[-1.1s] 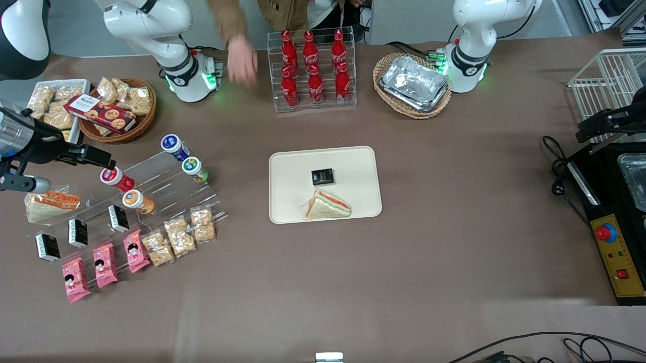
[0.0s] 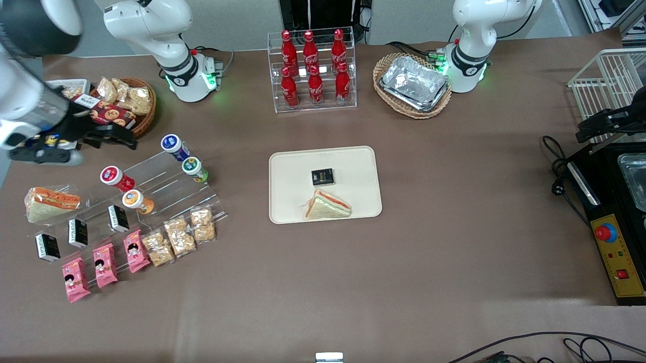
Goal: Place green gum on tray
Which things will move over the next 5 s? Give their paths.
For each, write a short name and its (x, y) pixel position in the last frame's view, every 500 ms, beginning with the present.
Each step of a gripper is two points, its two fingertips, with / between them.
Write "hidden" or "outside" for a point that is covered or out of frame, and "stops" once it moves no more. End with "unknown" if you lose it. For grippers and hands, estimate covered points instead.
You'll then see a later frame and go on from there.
green gum bottle: (195, 168) (195, 168) (195, 168) (195, 168) (195, 168) (195, 170) (185, 171) (154, 165) (139, 153) (205, 141) (270, 152)
gripper: (101, 145)/(134, 146) (146, 150)/(177, 146) (164, 160)/(192, 155) (176, 165)/(203, 160) (180, 170)/(207, 165) (186, 171)/(205, 168) (176, 177)/(192, 173) (142, 167)/(161, 162) (118, 152)/(139, 147) (196, 132)/(217, 131) (260, 146)/(279, 147)

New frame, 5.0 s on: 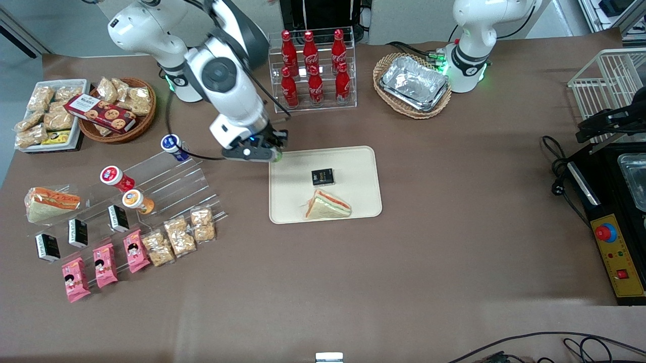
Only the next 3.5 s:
green gum bottle: (274, 152) hidden hidden hidden (283, 176) stops
gripper: (263, 148)/(281, 149) (274, 171)/(290, 172) (276, 176)/(292, 177) (276, 176)/(294, 178) (257, 182)/(283, 184) (181, 180)/(209, 179) (107, 162)/(139, 160) (87, 159)/(122, 157)

